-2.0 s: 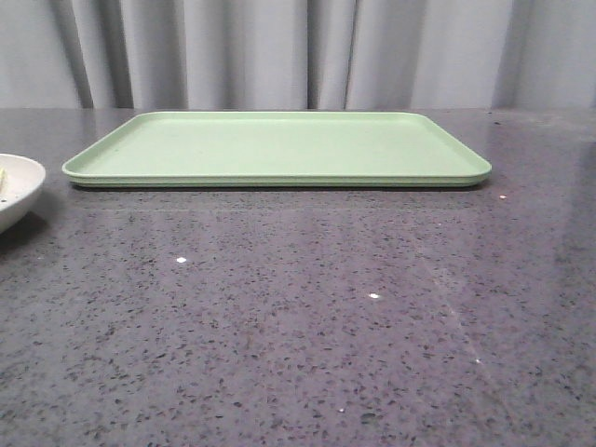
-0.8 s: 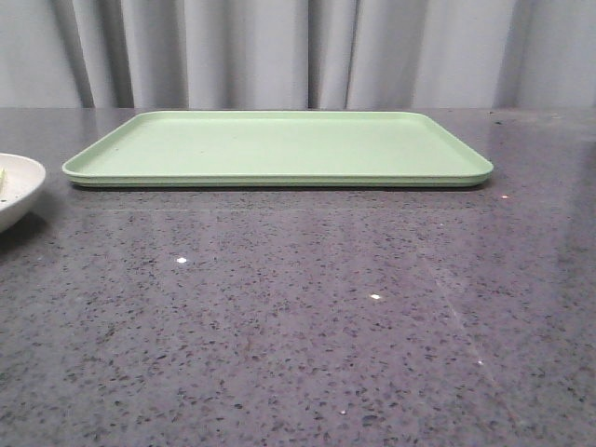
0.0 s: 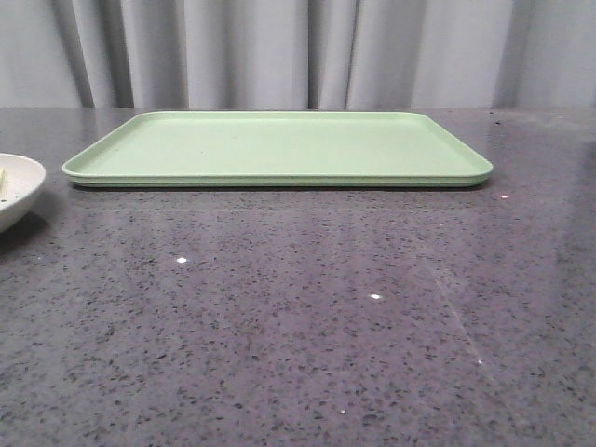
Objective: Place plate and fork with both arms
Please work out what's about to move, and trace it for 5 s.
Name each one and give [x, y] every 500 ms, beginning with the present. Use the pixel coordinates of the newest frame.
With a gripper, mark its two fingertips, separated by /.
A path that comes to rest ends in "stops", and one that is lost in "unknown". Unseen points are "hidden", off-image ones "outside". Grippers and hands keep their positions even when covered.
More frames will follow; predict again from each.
pale pink plate: [17, 190] [17, 190] [17, 190] [17, 191] [19, 194] [21, 196] [36, 152] [111, 112] [217, 96] [268, 107] [274, 130]
yellow fork: [1, 177] [1, 177] [1, 177] [2, 178] [3, 181] [5, 184] [21, 142] [110, 106] [240, 94] [298, 106] [299, 127]
light blue spoon: hidden hidden hidden hidden hidden hidden [8, 88] [82, 88] [204, 88] [259, 104] [265, 126]
robot's left gripper: outside outside outside outside outside outside outside outside [128, 64]/[131, 63] [182, 109]/[184, 108] [177, 117]/[195, 106]

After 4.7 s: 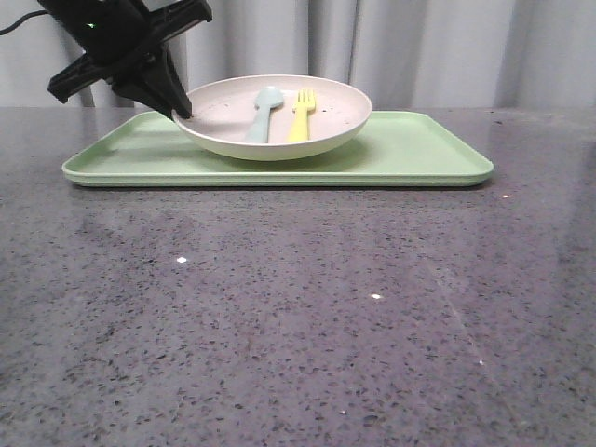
pale pink plate: [273, 117] [275, 138] stops
yellow fork: [302, 116] [298, 134] [298, 134] [298, 134] [298, 134] [298, 134] [300, 134] [308, 130] [335, 110] [391, 76] [402, 90]
light blue spoon: [264, 115] [265, 133] stops
robot's left gripper: [183, 113]/[185, 112] [175, 114]/[195, 103] [110, 21]/[134, 12] outside outside outside stops
robot's right gripper: outside outside outside outside [326, 21]/[375, 32] [287, 95]/[334, 103] [290, 139]/[336, 142] [309, 141]/[317, 142] [314, 112]/[322, 113] [397, 82]/[406, 82] [402, 88]/[411, 89]

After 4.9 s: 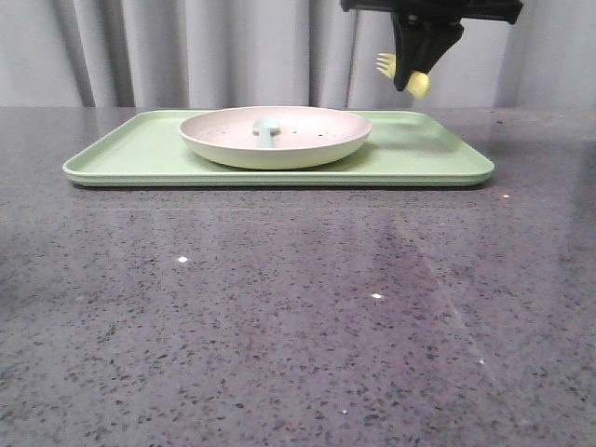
yellow fork: [404, 76] [393, 146] stops
robot's right gripper: [403, 82]/[412, 83] [389, 90]/[423, 93] [394, 55]/[429, 59] outside outside outside stops

